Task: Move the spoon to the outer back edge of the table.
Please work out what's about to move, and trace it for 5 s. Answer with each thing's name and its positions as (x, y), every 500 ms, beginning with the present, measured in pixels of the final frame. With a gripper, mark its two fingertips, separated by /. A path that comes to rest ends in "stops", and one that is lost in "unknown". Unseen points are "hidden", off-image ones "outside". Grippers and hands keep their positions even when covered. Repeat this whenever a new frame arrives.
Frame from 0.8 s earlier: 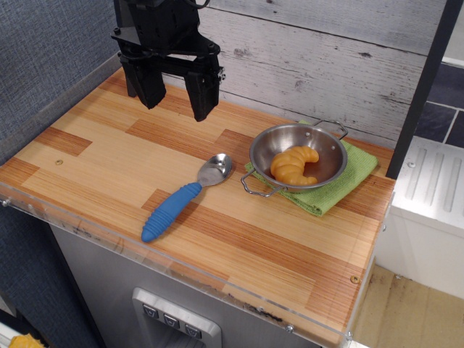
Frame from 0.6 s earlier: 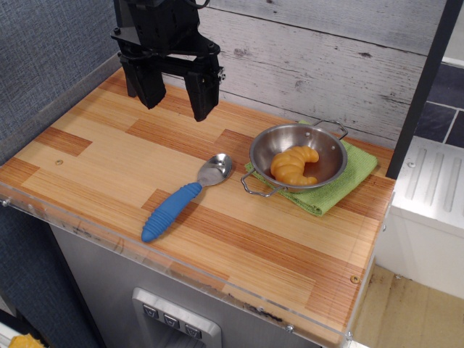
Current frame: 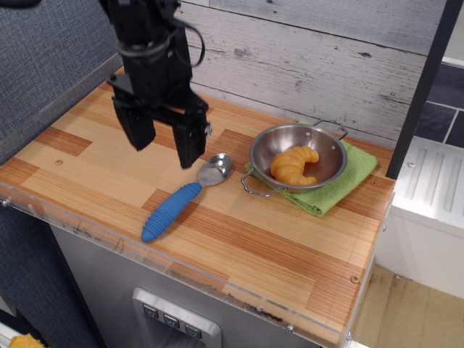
spoon with blue handle: (186, 196) (186, 196) (186, 196) (190, 203) (178, 174) (142, 106) (127, 109) (125, 114) (123, 119) (129, 120) (130, 120)
black robot gripper: (143, 146)/(188, 165) (148, 182)/(193, 203) (163, 203)/(203, 225) (172, 207)/(200, 222) (162, 176)/(183, 187) (126, 111)/(148, 118) (112, 114)/(133, 121) (111, 118)/(131, 126) (109, 123)/(129, 130) (114, 123)/(143, 131) (96, 86)/(136, 91)

